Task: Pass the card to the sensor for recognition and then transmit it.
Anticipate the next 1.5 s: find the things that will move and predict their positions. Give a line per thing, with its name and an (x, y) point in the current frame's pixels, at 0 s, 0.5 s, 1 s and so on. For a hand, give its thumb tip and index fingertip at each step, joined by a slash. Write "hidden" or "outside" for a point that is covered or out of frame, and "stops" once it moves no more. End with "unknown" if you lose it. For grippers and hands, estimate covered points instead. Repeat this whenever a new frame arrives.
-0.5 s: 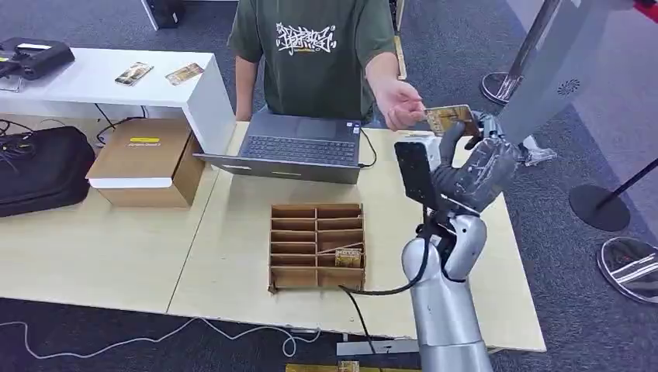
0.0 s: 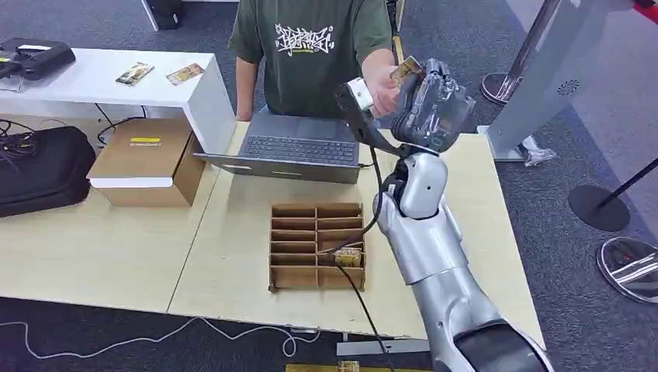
gold printed card: (407, 71) (385, 77) (358, 83) (331, 88)
right five-fingered robot hand: (410, 78)/(425, 65) (386, 82)/(395, 66) (382, 95)/(397, 58) (379, 107)/(400, 49)
human hand on the left: (398, 75)/(400, 87) (380, 76)/(378, 88) (354, 81)/(350, 92) (327, 86)/(322, 95)

